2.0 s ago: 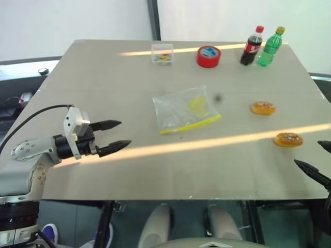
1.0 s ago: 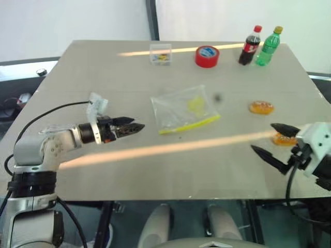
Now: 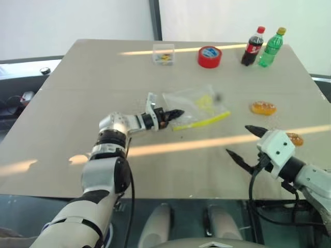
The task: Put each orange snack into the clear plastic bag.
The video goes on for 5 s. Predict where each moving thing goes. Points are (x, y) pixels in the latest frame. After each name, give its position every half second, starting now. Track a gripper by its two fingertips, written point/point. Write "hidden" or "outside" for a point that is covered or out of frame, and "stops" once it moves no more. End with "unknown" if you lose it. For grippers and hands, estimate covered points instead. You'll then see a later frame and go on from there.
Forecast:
clear plastic zip bag: (195, 108) (201, 99) (191, 98) (187, 104) (188, 103) (190, 93) (189, 96) (192, 97) (184, 93) (186, 96) (183, 99)
orange bread roll: (289, 139) (288, 138) (287, 137) (287, 137) (286, 137) (286, 136) (283, 135) stops
left gripper: (182, 112)/(185, 112) (187, 98)/(189, 97) (180, 96)/(182, 95) (179, 101)/(181, 100) (177, 101)/(180, 104) (174, 100)/(182, 115) (181, 98)/(186, 114) (187, 107)/(188, 110) (174, 103)/(175, 105) (178, 105)/(179, 107) (177, 108)/(177, 110)
right gripper: (226, 149)/(245, 126) (212, 125)/(226, 105) (215, 110)/(229, 90) (211, 108)/(218, 91) (216, 97)/(217, 95) (218, 89)/(220, 86) (212, 91)/(214, 89) (213, 90)/(214, 88) (218, 105)/(220, 103) (193, 104)/(195, 102) (190, 108)/(194, 102)

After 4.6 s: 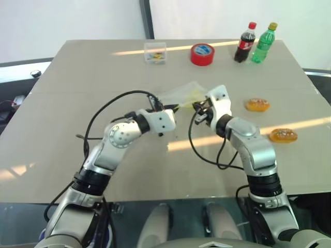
clear plastic zip bag: (186, 96) (182, 100) (178, 104) (179, 97) (179, 95) (180, 97) (181, 97) (181, 96) (174, 98) (175, 103) (186, 105)
orange bread roll: (258, 105) (258, 105) (258, 105) (258, 105) (258, 104) (261, 103) hidden (201, 106) (190, 102) (197, 103) (213, 106)
left gripper: (179, 105)/(179, 107) (176, 108)/(177, 110) (173, 112)/(174, 114) (170, 106)/(171, 108) (170, 104)/(171, 106) (170, 107)/(171, 109) (171, 106)/(172, 108) (173, 107)/(173, 108) (175, 113)/(176, 116) (177, 114)/(177, 116) (178, 110)/(179, 113)
right gripper: (192, 105)/(193, 103) (190, 109)/(194, 102) (188, 112)/(194, 101) (210, 106)/(227, 89) (247, 107)/(274, 101) (249, 103)/(272, 101) (244, 104)/(255, 101) (197, 111)/(206, 101) (187, 107)/(192, 97) (194, 108)/(200, 97) (210, 112)/(216, 101)

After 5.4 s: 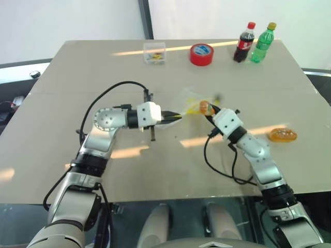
clear plastic zip bag: (187, 107) (183, 109) (176, 121) (181, 116) (186, 110) (184, 109) stops
orange bread roll: (207, 109) (201, 105) (194, 116) (194, 115) (192, 113) (200, 113) stops
orange bread roll: (282, 135) (282, 135) (282, 135) (281, 135) (280, 134) (282, 135) (286, 136) (285, 136) (283, 136) (278, 133) (260, 129)
left gripper: (182, 115)/(182, 117) (180, 118)/(180, 121) (184, 118)/(184, 122) (182, 120)/(182, 124) (180, 123)/(180, 126) (177, 117)/(178, 119) (177, 111)/(177, 113) (181, 111)/(182, 113) stops
right gripper: (204, 114)/(210, 104) (193, 107)/(206, 103) (188, 122)/(198, 115) (190, 120)/(199, 113) (190, 118)/(199, 111) (194, 118)/(202, 101) (241, 130)/(264, 114) (270, 129)/(297, 127) (304, 139)/(329, 138) (278, 133)/(292, 132) (277, 127)/(282, 119)

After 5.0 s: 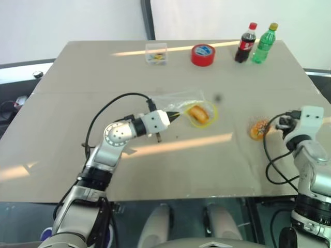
clear plastic zip bag: (185, 106) (187, 106) (187, 105) (186, 106) (184, 106) (177, 111) (176, 113) (180, 109) (180, 108) (181, 101) (183, 95)
orange bread roll: (198, 114) (199, 114) (199, 114) (198, 114) (198, 113) (188, 112) (184, 113) (183, 112) (182, 111) (177, 106) (171, 100)
orange bread roll: (260, 129) (260, 129) (261, 128) (264, 121) (211, 118) (197, 117) (190, 119) (187, 114) (186, 113) (183, 108) (179, 103)
left gripper: (179, 112)/(180, 114) (182, 111)/(182, 113) (182, 111)/(182, 113) (182, 110)/(182, 112) (180, 111)/(181, 114) (177, 123)/(177, 125) (172, 123)/(173, 125) (169, 110)/(171, 113) (169, 108)/(170, 110) (166, 93)/(167, 95) (163, 78)/(164, 80)
right gripper: (277, 127)/(282, 119) (248, 118)/(273, 122) (247, 124)/(270, 127) (254, 128)/(270, 120) (202, 125)/(217, 116) (191, 126)/(200, 108) (182, 127)/(196, 102) (205, 126)/(213, 104) (208, 116)/(212, 100) (226, 96)/(230, 86) (245, 77)/(247, 72)

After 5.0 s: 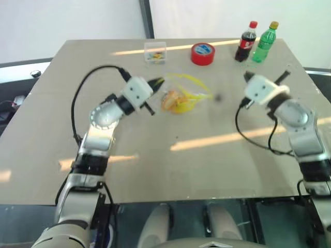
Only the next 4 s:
clear plastic zip bag: (183, 95) (181, 105) (181, 105) (181, 105) (181, 105) (181, 104) (183, 104) (191, 97) (197, 82)
orange bread roll: (171, 100) (184, 105) (184, 105) (184, 105) (184, 105) (183, 105) (183, 105) (187, 101) (195, 85)
orange bread roll: (179, 103) (190, 107) (190, 107) (190, 107) (190, 107) (189, 107) (189, 106) (196, 101) (206, 84)
left gripper: (163, 78)/(164, 80) (176, 109)/(177, 111) (176, 109)/(177, 111) (176, 109)/(177, 112) (176, 110)/(177, 112) (176, 110)/(177, 113) (175, 105)/(176, 108) (169, 90)/(170, 93) (170, 79)/(171, 82)
right gripper: (245, 77)/(247, 72) (198, 114)/(204, 100) (178, 117)/(180, 104) (178, 114)/(179, 106) (178, 112)/(178, 108) (186, 106)/(185, 103) (203, 99)/(203, 96) (223, 81)/(224, 78) (235, 72)/(236, 68)

